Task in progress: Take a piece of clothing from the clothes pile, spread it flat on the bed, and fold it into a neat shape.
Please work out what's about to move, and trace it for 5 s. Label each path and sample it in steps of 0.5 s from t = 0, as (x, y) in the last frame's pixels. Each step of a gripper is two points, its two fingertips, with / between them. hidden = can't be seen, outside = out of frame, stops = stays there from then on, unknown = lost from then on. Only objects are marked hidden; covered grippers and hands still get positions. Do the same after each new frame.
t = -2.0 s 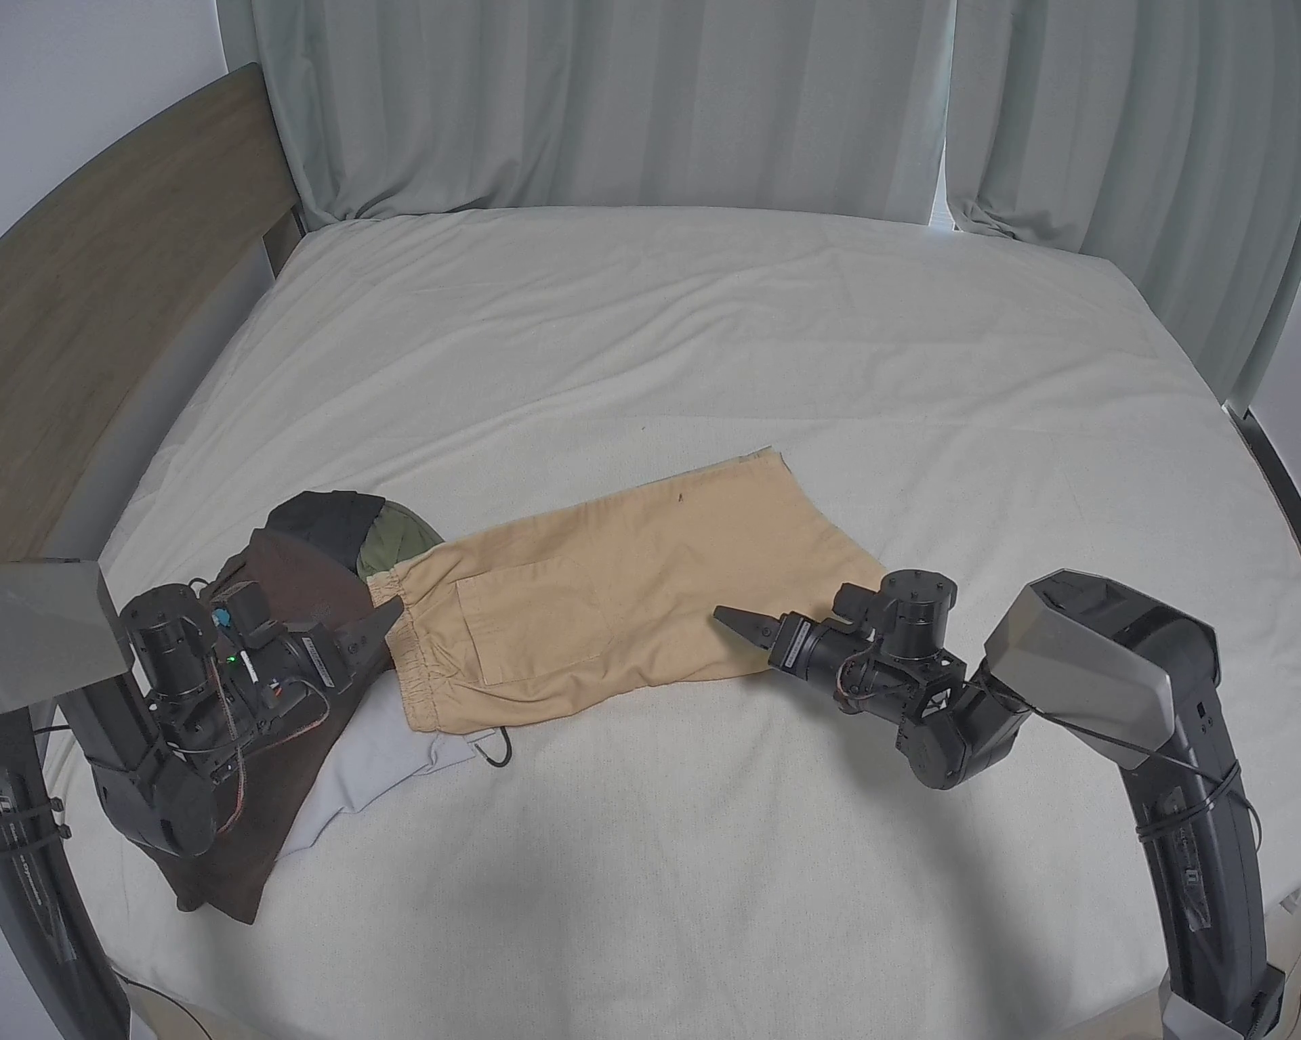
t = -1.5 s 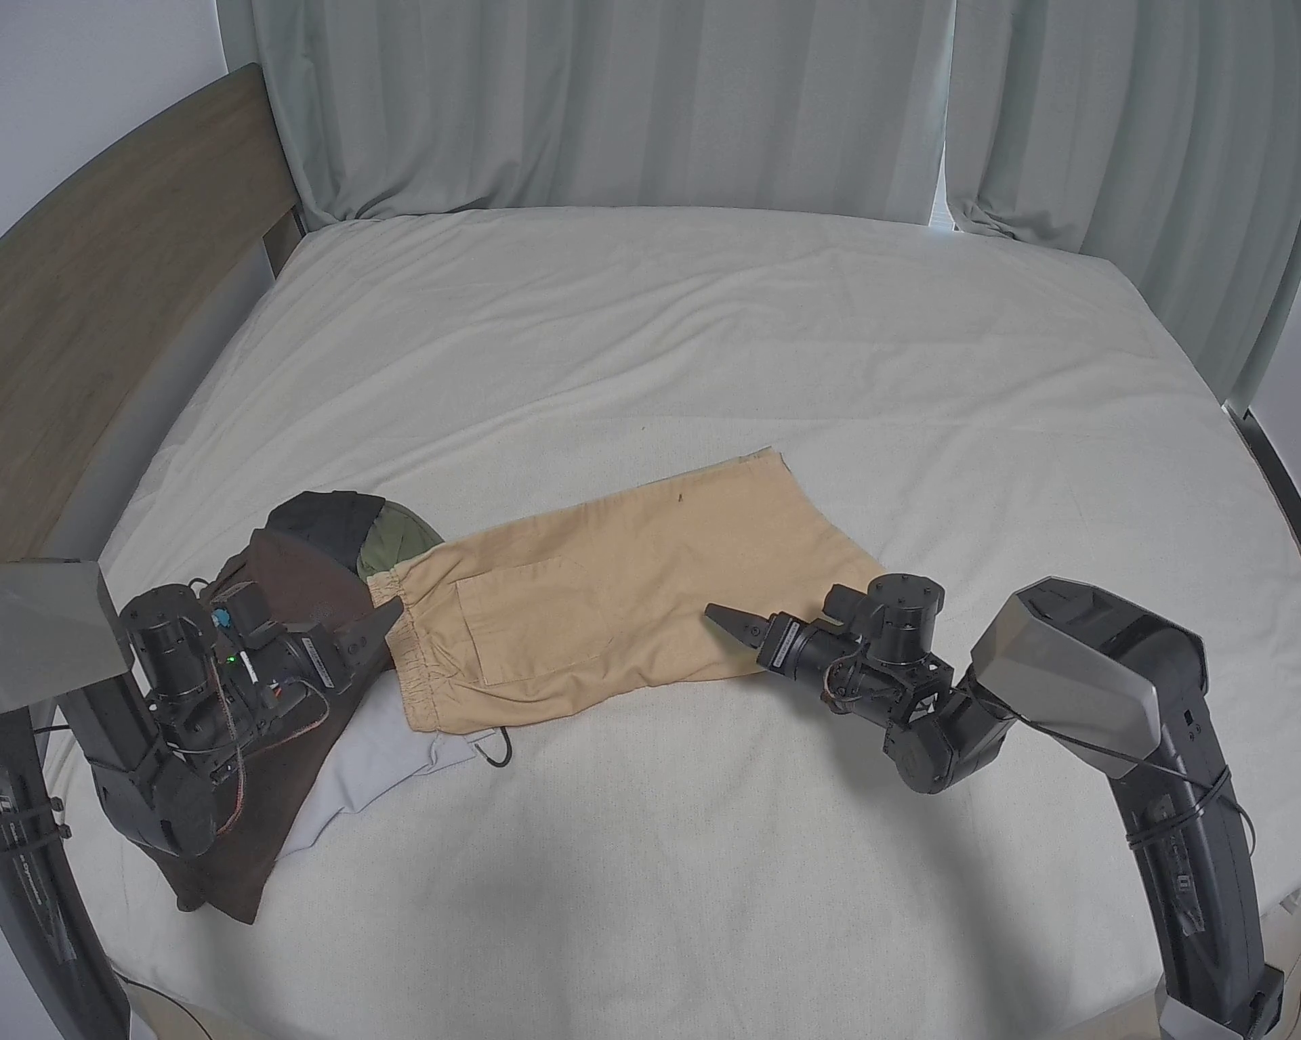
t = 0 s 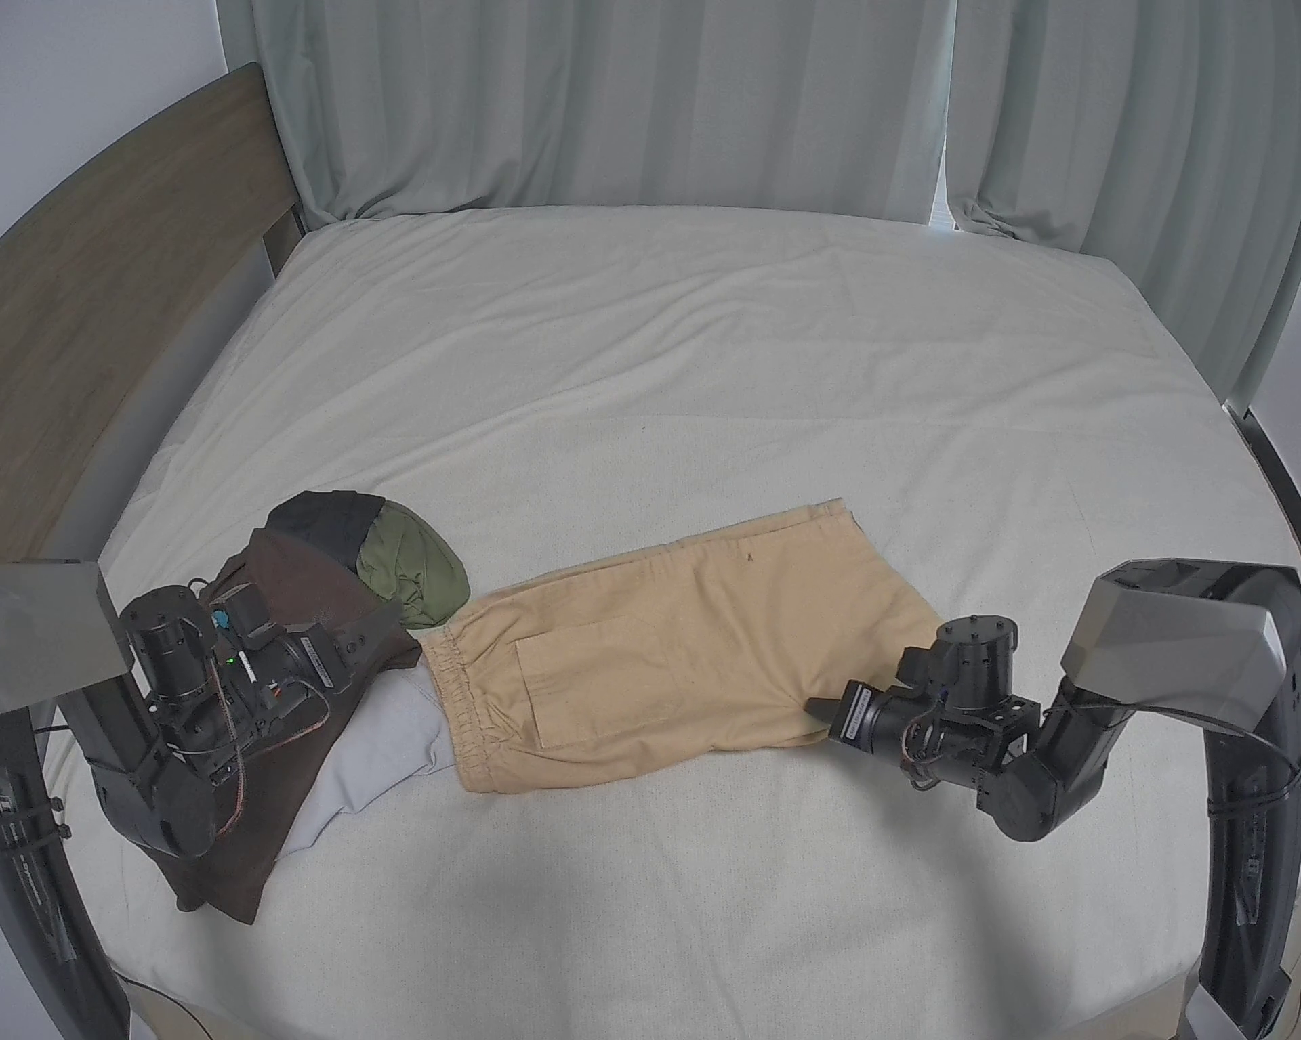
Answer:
tan shorts: (687, 652) (714, 678) (736, 699) stops
robot's left gripper: (330, 609)/(395, 602) (345, 623)/(407, 620) (361, 642)/(420, 646) (369, 645)/(423, 662) (365, 656)/(420, 676) (380, 668)/(433, 692) (414, 716)/(465, 743) (432, 739)/(482, 757) (456, 758)/(507, 775) (479, 787)/(532, 801) (520, 782)/(574, 782)
robot's right gripper: (810, 699)/(815, 700) (858, 743)/(862, 745) (857, 759)/(865, 761) (823, 793)/(890, 804) (804, 837)/(863, 832) (825, 707)/(867, 701) (873, 645)/(908, 643) (876, 642)/(911, 641) (876, 640)/(911, 639) (873, 641)/(909, 640) (867, 651)/(904, 648)

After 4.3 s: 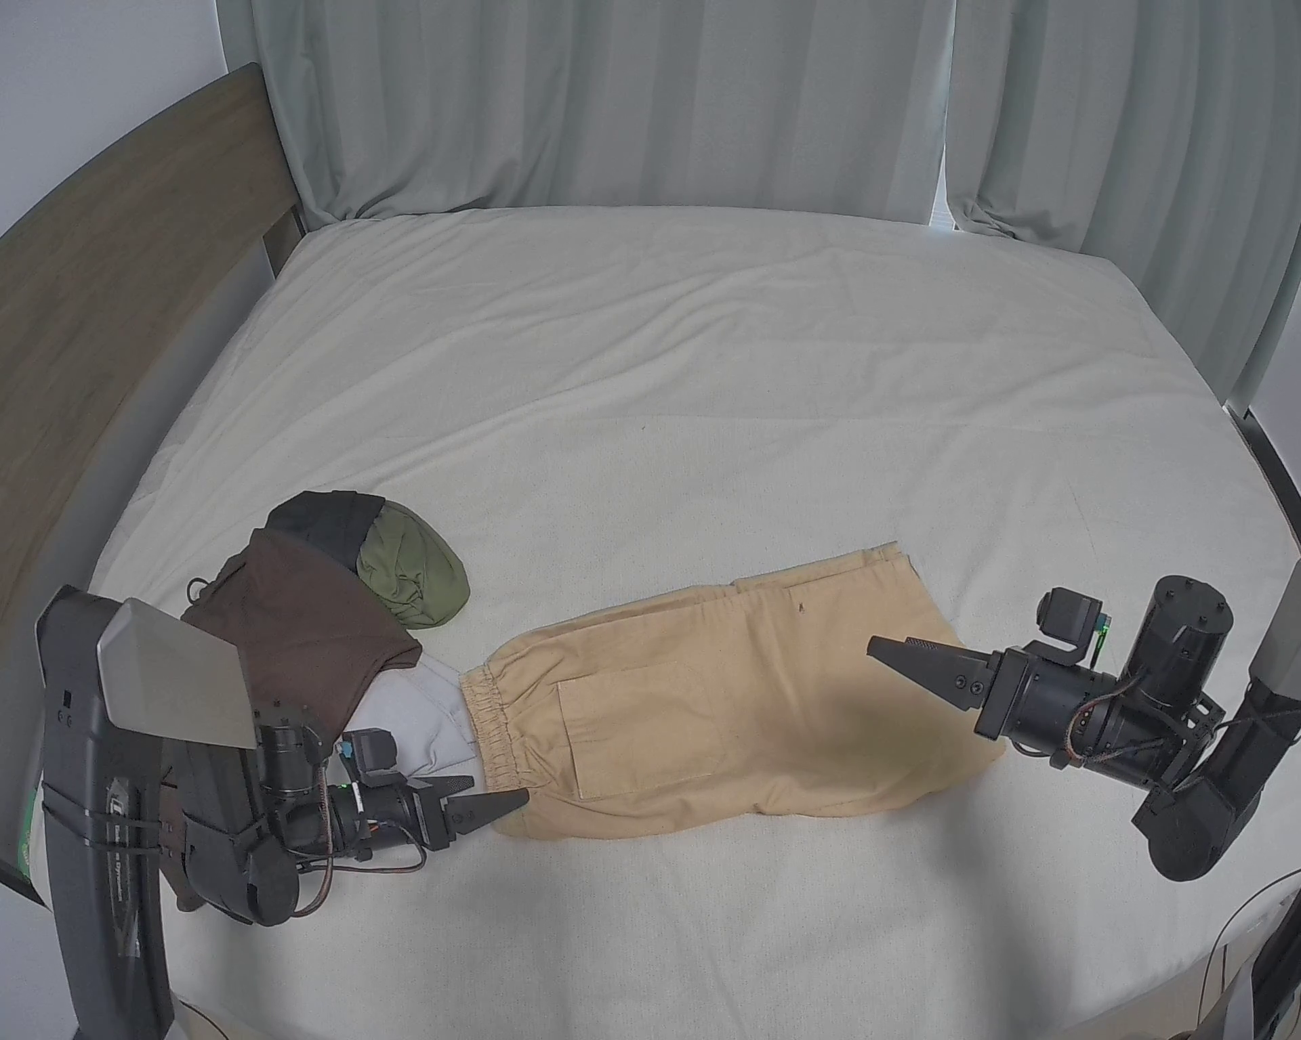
tan shorts: (736, 701) (736, 701) (736, 701) (735, 702) (722, 707) (700, 713) (667, 720) (639, 726) (640, 727) (672, 722) (698, 719)
robot's left gripper: (471, 777)/(523, 792) (500, 786)/(555, 794) (528, 770)/(583, 753) (547, 766)/(562, 761) (538, 756)/(545, 754) (513, 747)/(519, 745) (469, 749)/(474, 749) (421, 735)/(426, 734) (460, 725)/(466, 724) (540, 693)/(547, 693) (595, 677)/(602, 677)
robot's right gripper: (876, 639)/(911, 638) (871, 646)/(906, 644) (864, 658)/(902, 653) (859, 668)/(898, 663) (853, 678)/(894, 671) (850, 687)/(892, 679) (841, 696)/(884, 687) (834, 706)/(879, 696) (829, 711)/(874, 700) (837, 701)/(882, 691) (868, 664)/(909, 659)

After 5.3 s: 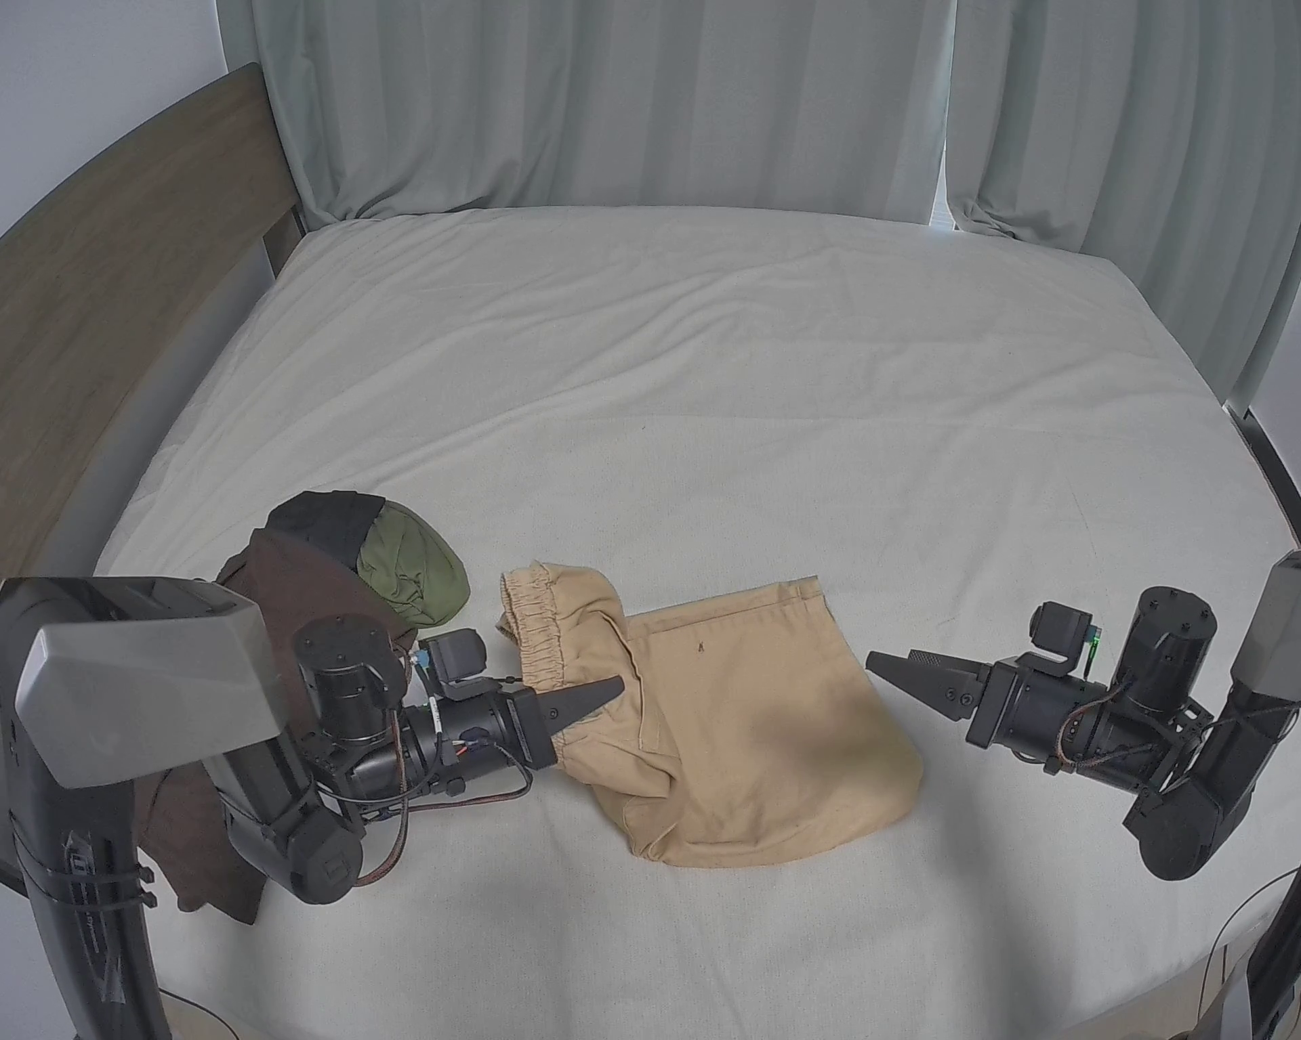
tan shorts: (709, 719) (722, 717) (732, 714) (741, 714) (749, 714) (758, 715) (764, 717) (768, 723) (771, 725) stops
robot's left gripper: (611, 681)/(619, 682) (636, 679)/(644, 679) (683, 669)/(691, 669) (708, 681)/(717, 681) (747, 662)/(755, 661) (767, 667)/(776, 666) (800, 673)/(809, 672) (784, 682)/(836, 675) (756, 682)/(824, 674) (693, 665)/(759, 654) (580, 688)/(645, 690)
robot's right gripper: (874, 654)/(915, 650) (874, 654)/(915, 650) (878, 650)/(918, 648) (880, 646)/(920, 644) (894, 628)/(933, 629) (897, 624)/(936, 626) (905, 616)/(943, 619) (906, 614)/(944, 618) (905, 615)/(944, 619) (901, 620)/(940, 623) (892, 634)/(931, 635)

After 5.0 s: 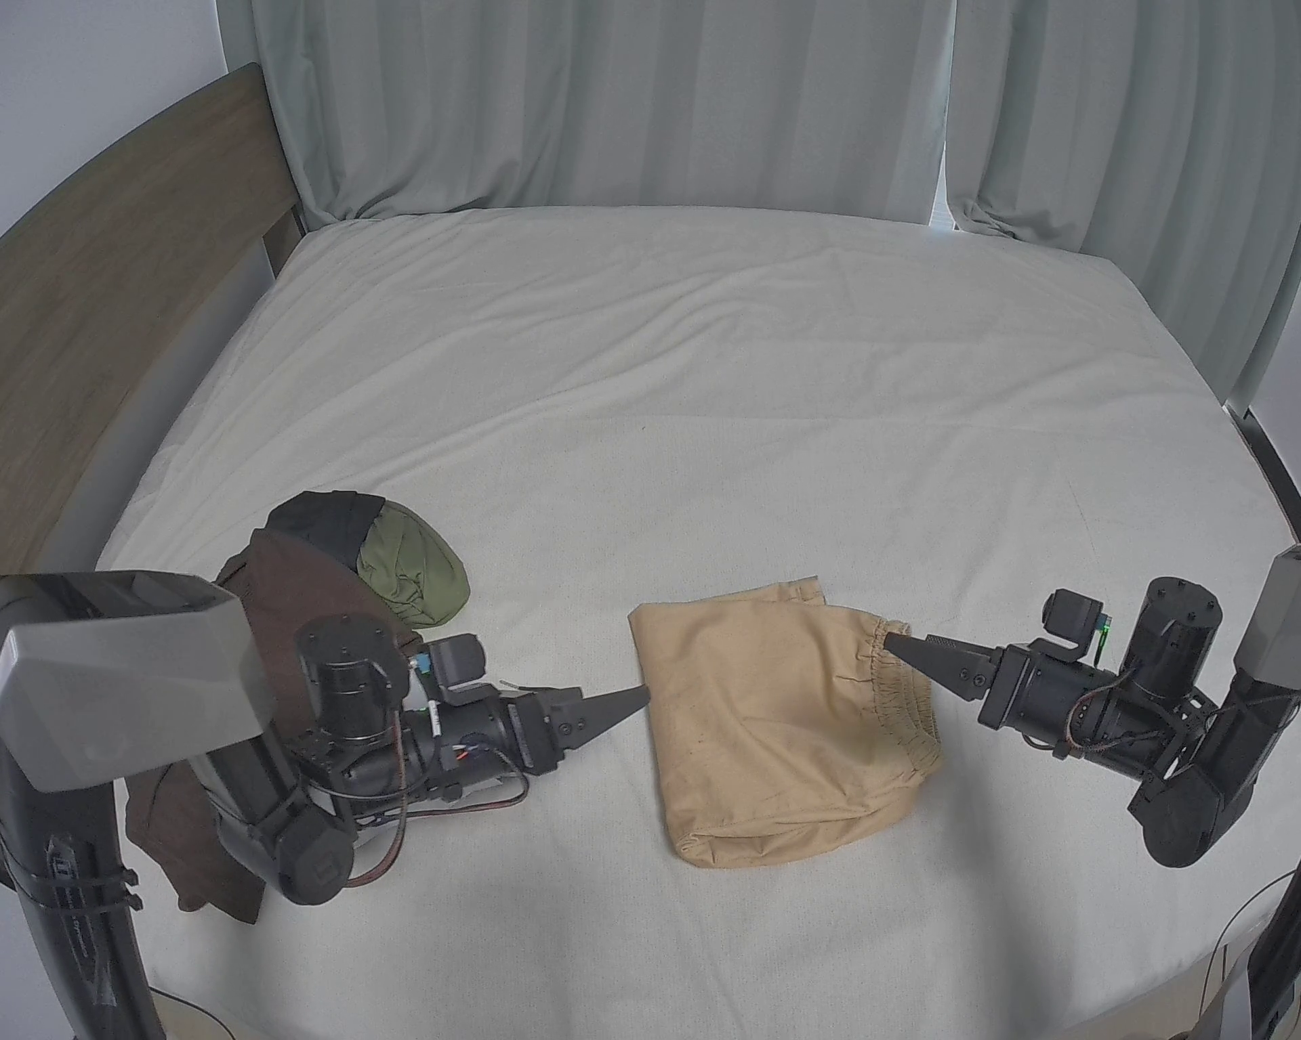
robot's left gripper: (580, 688)/(645, 690) (533, 732)/(591, 735) (535, 757)/(591, 763) (532, 765)/(592, 784) (532, 770)/(592, 789) (532, 774)/(592, 793) (531, 778)/(591, 799) (529, 777)/(589, 798) (529, 777)/(589, 799) (516, 769)/(575, 790) (507, 758)/(566, 781)
robot's right gripper: (892, 634)/(931, 635) (873, 661)/(916, 656) (864, 716)/(913, 705) (888, 759)/(937, 756) (890, 784)/(940, 784) (892, 787)/(941, 789) (834, 778)/(883, 792) (822, 775)/(869, 788) (844, 781)/(849, 782) (843, 759)/(848, 761) (826, 725)/(831, 726)

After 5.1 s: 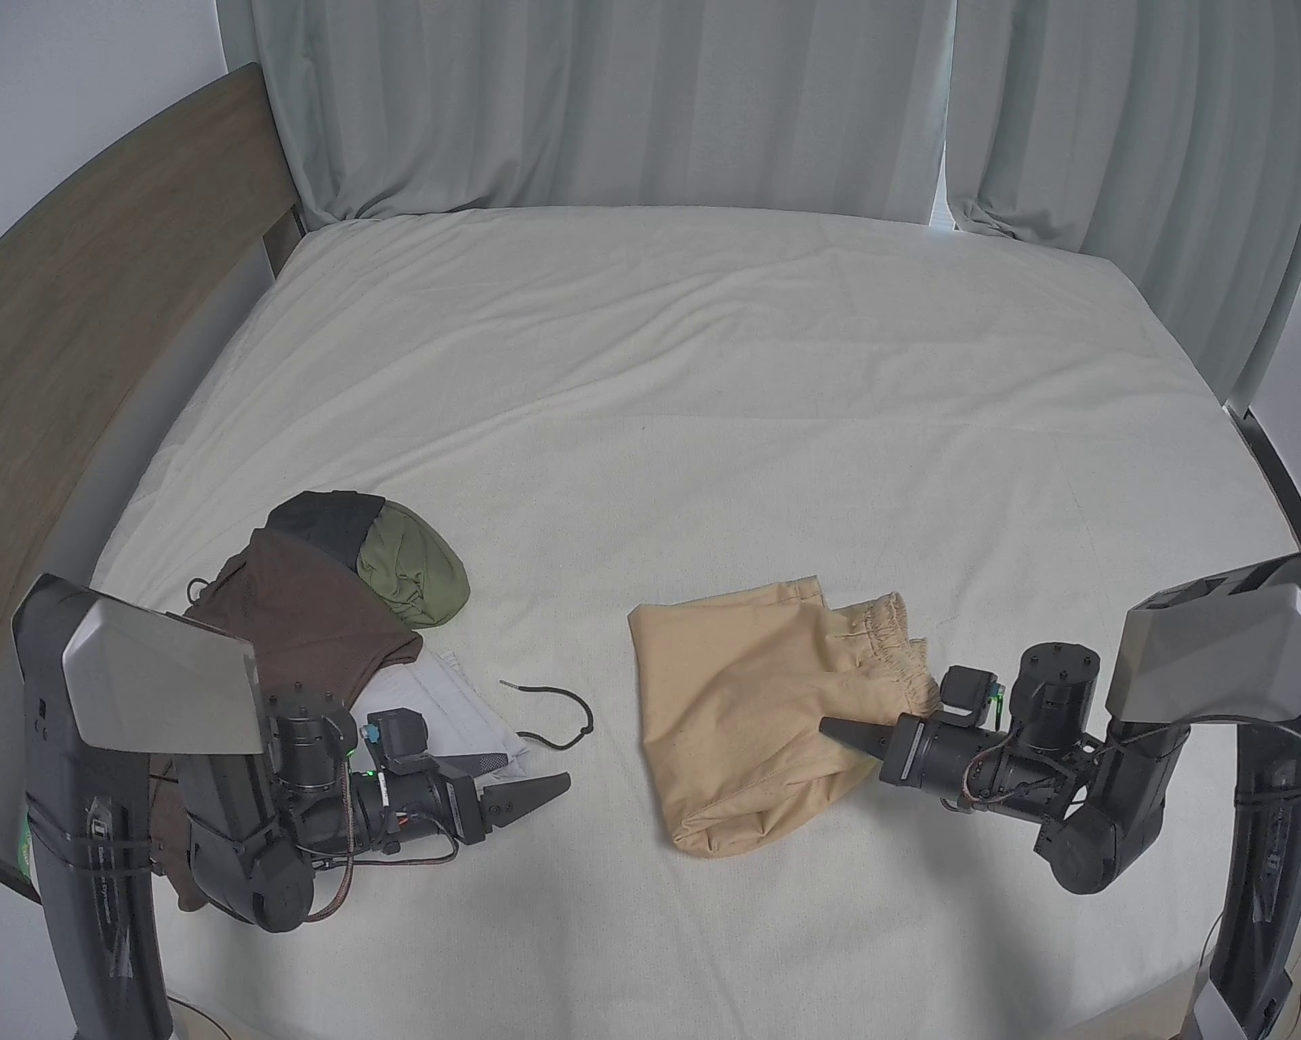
tan shorts: (770, 709) (778, 664) (786, 619) (789, 547) (785, 465) (781, 428) (784, 420) (778, 500) (781, 551) stops
robot's right gripper: (826, 719)/(831, 720) (830, 693)/(835, 694) (833, 597)/(837, 599) (831, 490)/(835, 493) (828, 403)/(831, 407) (810, 394)/(814, 397) (823, 350)/(826, 355) (810, 489)/(812, 492) (813, 584)/(819, 589) (805, 634)/(841, 655) (816, 518)/(846, 550)

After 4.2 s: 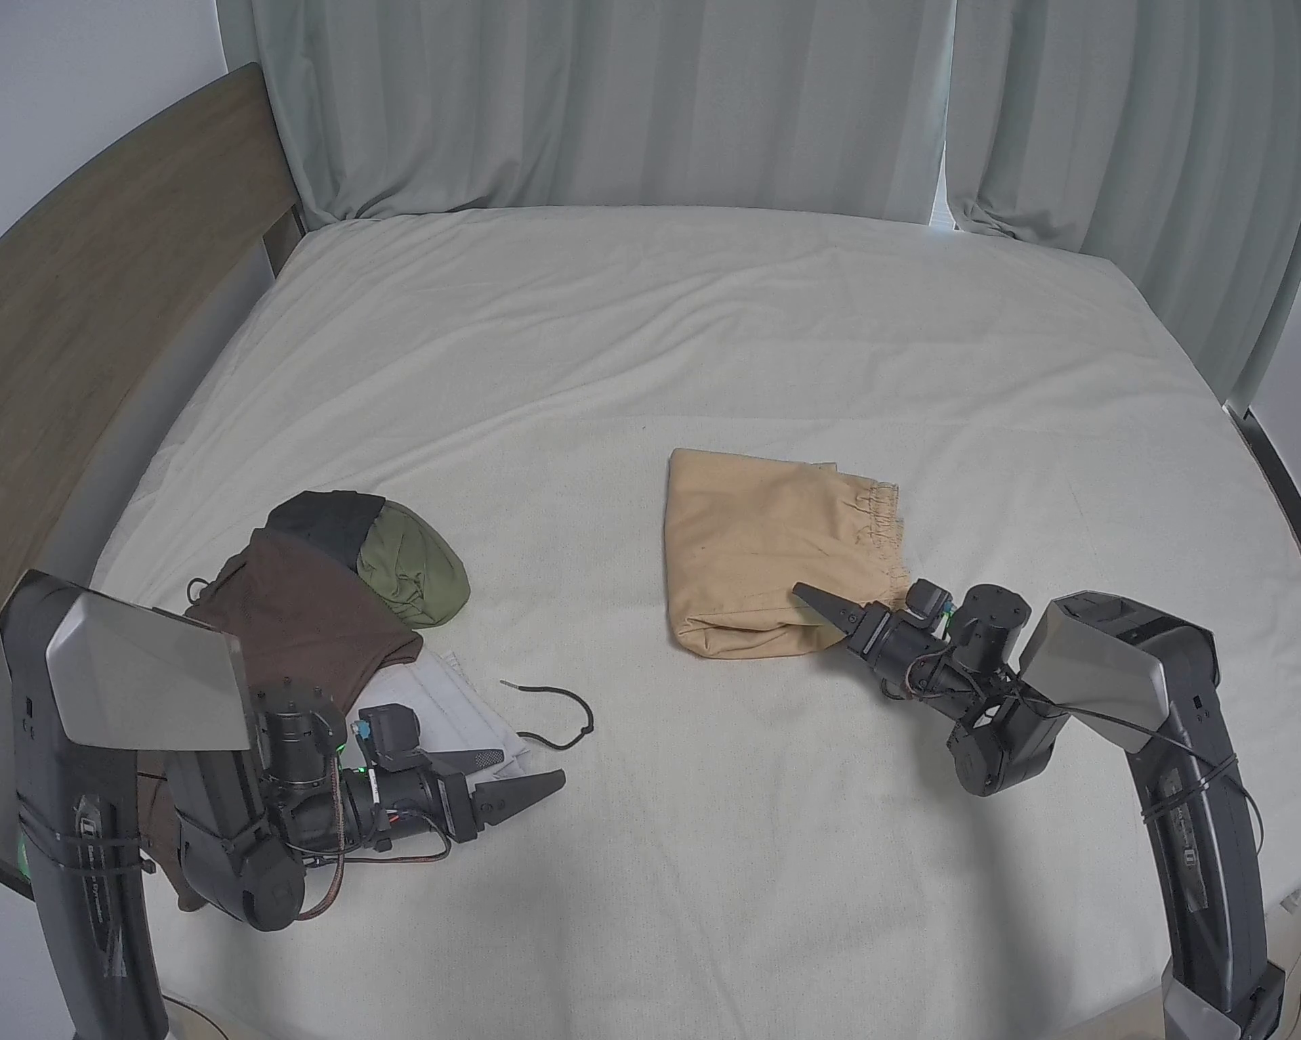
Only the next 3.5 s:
robot's left gripper: (501, 752)/(559, 776) (501, 751)/(559, 775) (502, 751)/(560, 775) (502, 750)/(560, 774) (507, 709)/(555, 757) (463, 691)/(498, 816) (285, 736)/(316, 890) (116, 856)/(203, 930)
robot's right gripper: (802, 587)/(829, 608) (807, 633)/(844, 654) (812, 483)/(841, 515) (790, 566)/(822, 589) (847, 505)/(893, 511) (1073, 503)/(1123, 483) (1231, 668)/(1269, 619) (1221, 849)/(1279, 789)

